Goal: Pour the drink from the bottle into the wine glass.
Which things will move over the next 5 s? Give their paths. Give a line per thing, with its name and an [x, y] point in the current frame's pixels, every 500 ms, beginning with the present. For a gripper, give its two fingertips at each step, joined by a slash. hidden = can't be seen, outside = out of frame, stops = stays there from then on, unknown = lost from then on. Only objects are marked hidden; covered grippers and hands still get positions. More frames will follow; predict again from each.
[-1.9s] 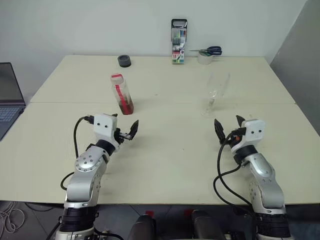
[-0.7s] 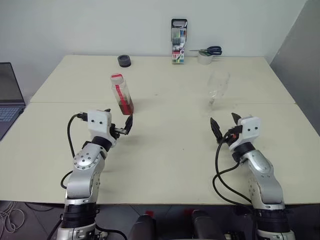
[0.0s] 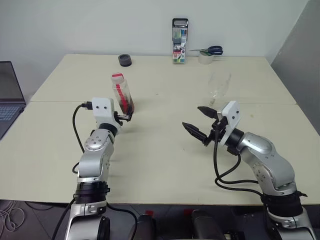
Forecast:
clear plastic drink bottle: [123, 95] [123, 95] [123, 95] [123, 95] [123, 95] [128, 96] [145, 103] [164, 113] [183, 122] [183, 125] [183, 128]
white bottle cap with red stripe: [118, 78] [118, 78] [118, 78] [118, 78] [118, 78] [123, 79] [141, 86] [162, 96] [183, 105] [184, 108] [185, 113]
left gripper: [109, 101]/[131, 105] [109, 94]/[131, 97] [110, 87]/[132, 90] [111, 83]/[132, 85] [113, 82]/[132, 84] [119, 83]/[135, 85] [139, 90]/[152, 94] [164, 101]/[173, 109] [189, 112]/[194, 123] [190, 114]/[195, 125] [191, 118]/[195, 128]
right gripper: [182, 122]/[198, 107] [179, 120]/[194, 105] [176, 118]/[191, 102] [175, 118]/[189, 102] [174, 118]/[189, 102] [174, 118]/[189, 102] [174, 117]/[189, 100] [171, 113]/[187, 97] [167, 109]/[186, 94] [170, 112]/[183, 98] [173, 116]/[178, 104]

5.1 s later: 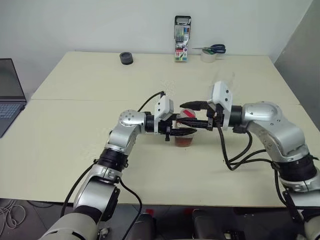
clear plastic drink bottle: [185, 130] [179, 127] [178, 126] stops
white bottle cap with red stripe: [187, 115] [181, 112] [179, 111] [179, 110] stops
left gripper: [193, 119]/[197, 130] [186, 116]/[190, 127] [185, 116]/[190, 127] [185, 114]/[190, 126] [185, 113]/[189, 125] stops
right gripper: [176, 120]/[180, 106] [185, 124]/[194, 101] [170, 113]/[186, 97] [169, 110]/[184, 98] [169, 107]/[179, 100] [173, 112]/[185, 99] [177, 118]/[190, 98] [167, 109]/[187, 94] [166, 106]/[183, 95] [167, 108]/[175, 98] [168, 113]/[173, 99]

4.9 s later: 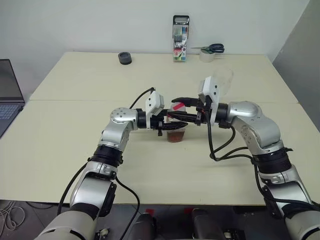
right gripper: [167, 113]/[171, 101] [171, 115]/[180, 93] [170, 109]/[185, 89] [170, 112]/[185, 93] [173, 114]/[187, 95] [181, 116]/[195, 97] [175, 118]/[190, 97] [170, 113]/[186, 94] [171, 112]/[187, 93] [173, 113]/[189, 94] [174, 114]/[190, 95]

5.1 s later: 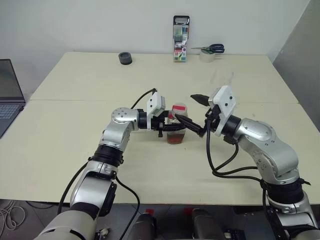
clear plastic drink bottle: [177, 125] [177, 125] [177, 125] [177, 126] [177, 127] [177, 127] [177, 128] [165, 123] [135, 114] [106, 104] [103, 105]
white bottle cap with red stripe: [179, 110] [179, 110] [179, 110] [179, 110] [179, 111] [179, 112] [197, 108] [210, 113] hidden hidden hidden
left gripper: [184, 115]/[189, 126] [184, 115]/[189, 126] [184, 115]/[189, 126] [184, 116]/[189, 127] [184, 116]/[189, 127] [184, 116]/[189, 127] [184, 117]/[189, 128] [170, 113]/[176, 123] [134, 102]/[145, 108] [99, 91]/[114, 94] [99, 103]/[123, 107]
right gripper: [175, 115]/[190, 96] [176, 115]/[191, 97] [177, 116]/[192, 98] [178, 117]/[192, 98] [174, 116]/[188, 98] [171, 115]/[179, 104] [188, 111]/[197, 101] [196, 117]/[206, 107] [181, 124]/[192, 111] [166, 131]/[178, 115] [159, 132]/[172, 115]

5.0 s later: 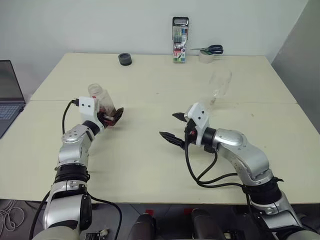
clear wine glass: [217, 92] [217, 92] [217, 92] [217, 92] [217, 92] [216, 91] [192, 95] [157, 104] [155, 107] stops
left gripper: [99, 103]/[123, 107] [98, 110]/[122, 115] [95, 119]/[118, 122] [108, 130]/[126, 138] [131, 125]/[144, 141] [140, 122]/[151, 143] [135, 126]/[146, 146] [124, 125]/[137, 144] [117, 117]/[132, 135] [115, 107]/[132, 124] [112, 109]/[131, 124]
right gripper: [159, 132]/[172, 115] [162, 136]/[175, 119] [168, 141]/[181, 125] [195, 131]/[212, 123] [206, 106]/[226, 103] [203, 101]/[216, 99] [183, 109]/[190, 106] [152, 119]/[158, 115] [151, 123]/[160, 116] [152, 127]/[163, 116] [164, 138]/[174, 123]

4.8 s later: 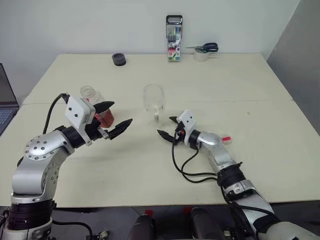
clear plastic drink bottle: [98, 107] [98, 107] [106, 104] [106, 104] [106, 104] [107, 104] [115, 97] [127, 82] [133, 77] [135, 74] [134, 69]
clear wine glass: [155, 107] [155, 107] [162, 107] stops
left gripper: [114, 103]/[133, 119] [109, 118]/[129, 130] [85, 128]/[107, 133] [89, 118]/[110, 124] [93, 108]/[113, 116] [99, 102]/[116, 110] [108, 94]/[123, 101] [121, 78]/[135, 87] [132, 68]/[140, 82] [137, 63]/[140, 79] [138, 59]/[140, 76]
right gripper: [157, 130]/[169, 118] [174, 150]/[182, 131] [173, 148]/[181, 124] [171, 146]/[180, 123] [169, 144]/[179, 122] [168, 141]/[179, 120] [172, 132]/[185, 111] [175, 119]/[190, 100] [176, 114]/[192, 97] [176, 114]/[192, 97] [176, 116]/[191, 99]

